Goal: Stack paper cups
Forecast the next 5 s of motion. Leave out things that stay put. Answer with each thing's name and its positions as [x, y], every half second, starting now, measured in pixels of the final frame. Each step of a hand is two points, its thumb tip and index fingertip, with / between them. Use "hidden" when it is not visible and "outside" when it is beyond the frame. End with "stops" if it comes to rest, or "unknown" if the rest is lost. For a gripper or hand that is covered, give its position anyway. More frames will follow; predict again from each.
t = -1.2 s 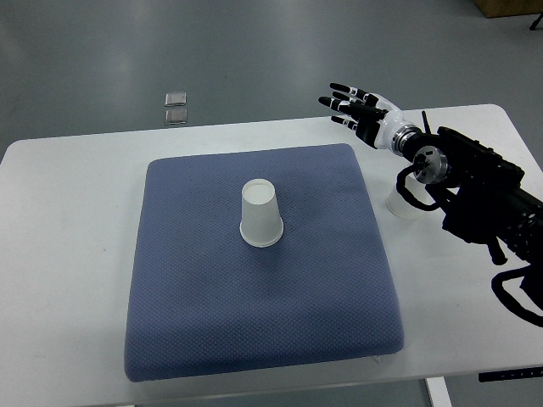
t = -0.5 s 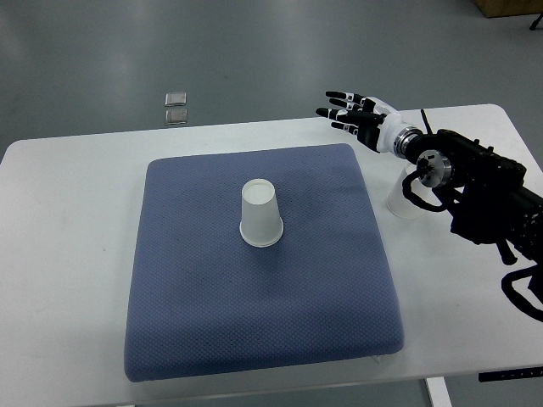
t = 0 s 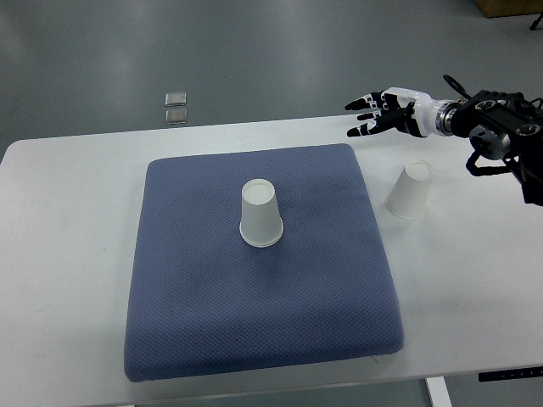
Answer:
white paper cup: [411, 191] [411, 191] [411, 191] [411, 191] [411, 191] [411, 191] [411, 191] [415, 191] [435, 143] [429, 88] [363, 78]
black and white robot hand: [348, 134]/[345, 108] [392, 126]/[378, 100] [436, 118]/[411, 92] [448, 125]/[420, 100] [423, 157]/[404, 132] [416, 184]/[403, 159] [414, 193]/[402, 169] [417, 192]/[405, 171] [436, 144]/[422, 125] [432, 90]/[413, 70] [365, 79]/[342, 59]

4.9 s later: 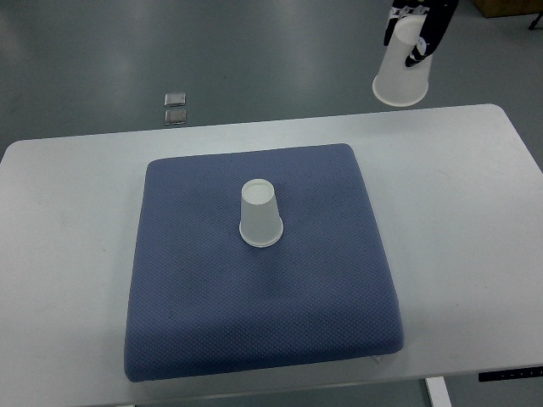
white paper cup: [404, 64] [301, 110] [244, 151] [241, 156] [247, 171] [254, 178] [257, 184] [259, 208] stops
black and white robot hand: [407, 64]/[385, 44] [301, 111]/[278, 93] [242, 151]/[218, 134] [239, 156]/[217, 138] [246, 170]/[226, 153] [250, 177]/[232, 160] [252, 180]/[235, 162] [257, 179]/[237, 159] [244, 147]/[226, 121] [268, 70]/[253, 46] [322, 72]/[298, 63]

